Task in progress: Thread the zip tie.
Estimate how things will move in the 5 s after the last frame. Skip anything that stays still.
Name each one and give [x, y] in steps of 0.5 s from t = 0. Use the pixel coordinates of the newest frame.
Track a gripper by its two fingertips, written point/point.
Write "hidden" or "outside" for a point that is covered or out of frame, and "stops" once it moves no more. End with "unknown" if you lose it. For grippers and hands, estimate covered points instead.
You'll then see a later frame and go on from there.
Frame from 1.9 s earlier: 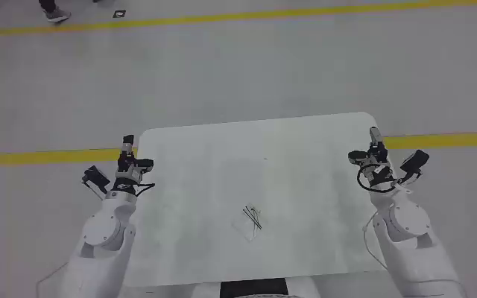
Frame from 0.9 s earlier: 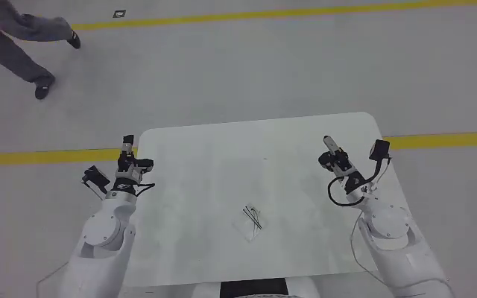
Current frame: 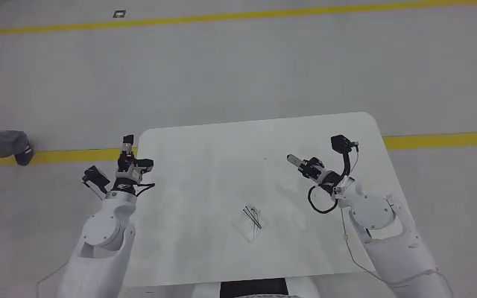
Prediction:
robot's right gripper: [287, 156]/[309, 164] [266, 185]/[295, 175] [263, 197]/[292, 180] [251, 226]/[278, 199] [242, 231]/[267, 201] [237, 232]/[265, 203] [233, 238]/[263, 209] [231, 235]/[263, 207] [228, 237]/[259, 207] [230, 233]/[261, 204] [242, 222]/[255, 211]

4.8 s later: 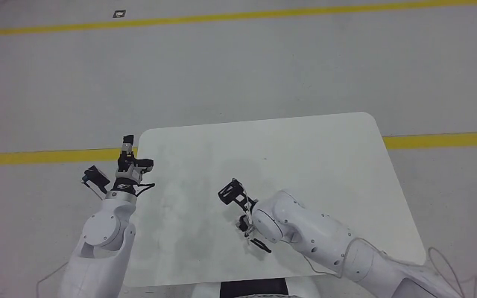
robot's right gripper: [235, 228]/[260, 205] [247, 218]/[251, 215] [247, 219]/[252, 214] [248, 219]/[250, 217] [244, 222]/[254, 213] [245, 221]/[249, 218] [247, 223]/[255, 216] [246, 222]/[252, 217] [248, 223]/[254, 218] [246, 220]/[247, 220] [241, 218]/[242, 217]

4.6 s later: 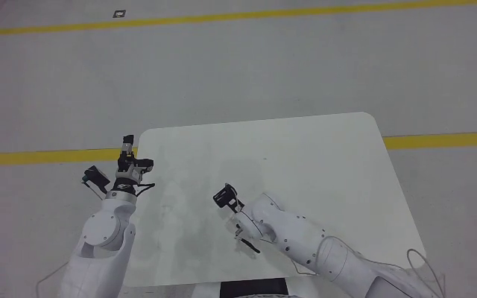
black zip tie: hidden hidden hidden [234, 197] [228, 180] [222, 164] [217, 153] [212, 141] [210, 134] [215, 131] [215, 129]
robot's left gripper: [146, 161]/[128, 136] [146, 162]/[128, 136] [146, 162]/[128, 136] [146, 161]/[128, 136] [146, 161]/[128, 136] [146, 161]/[128, 136] [146, 161]/[128, 136] [146, 161]/[128, 136] [146, 162]/[128, 136] [140, 153]/[147, 142] [144, 151]/[170, 152]
robot's right gripper: [245, 220]/[245, 219] [240, 216]/[240, 216] [236, 213]/[236, 213] [234, 189]/[234, 189] [228, 172]/[228, 172] [220, 153]/[221, 153] [215, 142]/[215, 142] [213, 136]/[214, 136] [209, 133]/[209, 133] [216, 130]/[216, 130] [215, 128]/[216, 128]

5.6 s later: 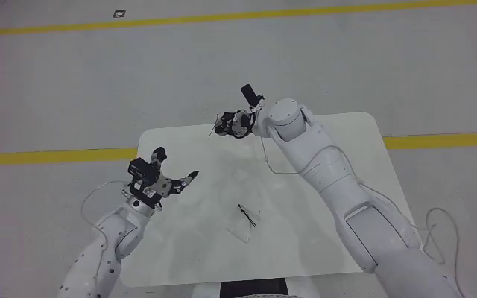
black zip tie: [214, 127] [213, 128] [212, 129] [210, 128] [210, 128] [212, 129] [216, 130] [217, 131] [219, 132] [222, 133] [224, 133]
robot's left gripper: [160, 147]/[198, 173] [162, 144]/[199, 173] [173, 136]/[205, 170] [174, 137]/[206, 171] [174, 137]/[206, 171] [174, 137]/[206, 171] [182, 136]/[210, 171] [191, 135]/[214, 169] [191, 132]/[213, 166] [198, 129]/[217, 164] [198, 128]/[218, 163]
robot's right gripper: [214, 125]/[215, 125] [215, 124]/[216, 124] [212, 127]/[212, 128] [211, 127]/[211, 127] [211, 127]/[211, 127] [211, 127]/[211, 127] [217, 128]/[217, 128] [218, 129]/[218, 130] [219, 131]/[219, 131] [222, 132]/[222, 133] [225, 133]/[226, 133]

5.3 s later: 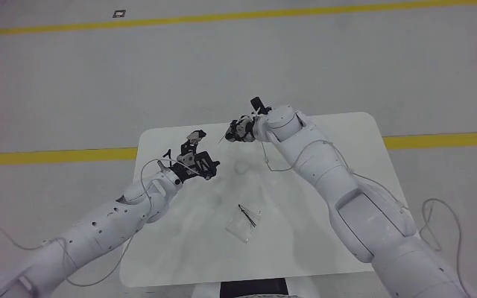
black zip tie: [226, 134] [223, 135] [222, 138] [220, 141] [220, 142] [220, 142] [221, 142] [220, 141] [219, 141] [218, 143] [220, 145]
robot's left gripper: [198, 128]/[218, 163] [197, 128]/[217, 162] [196, 127]/[216, 161] [197, 127]/[216, 160] [207, 136]/[213, 146] [209, 137]/[215, 148] [214, 140]/[219, 150] [216, 144]/[216, 145] [214, 143]/[214, 144] [213, 147]/[213, 147] [214, 148]/[214, 149]
robot's right gripper: [226, 132]/[226, 133] [223, 134]/[223, 135] [223, 135]/[224, 136] [221, 140]/[221, 140] [220, 141]/[220, 141] [221, 140]/[221, 140] [221, 139]/[222, 139] [220, 139]/[221, 139] [218, 133]/[225, 145] [228, 113]/[244, 145] [229, 112]/[244, 144]

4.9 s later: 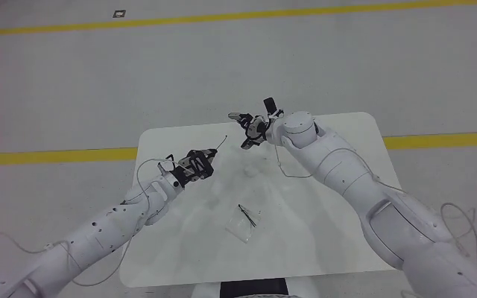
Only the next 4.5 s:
black zip tie: [220, 145] [220, 145] [212, 139] [195, 129] [185, 125] [185, 130] [189, 132] [195, 141] [198, 149] [200, 135]
robot's left gripper: [214, 148]/[214, 149] [214, 148]/[214, 149] [214, 149]/[214, 149] [186, 126]/[187, 126] [181, 133]/[182, 133] [181, 133]/[181, 134] [184, 135]/[184, 135] [190, 145]/[190, 144] [193, 153]/[193, 153] [192, 139]/[192, 139]

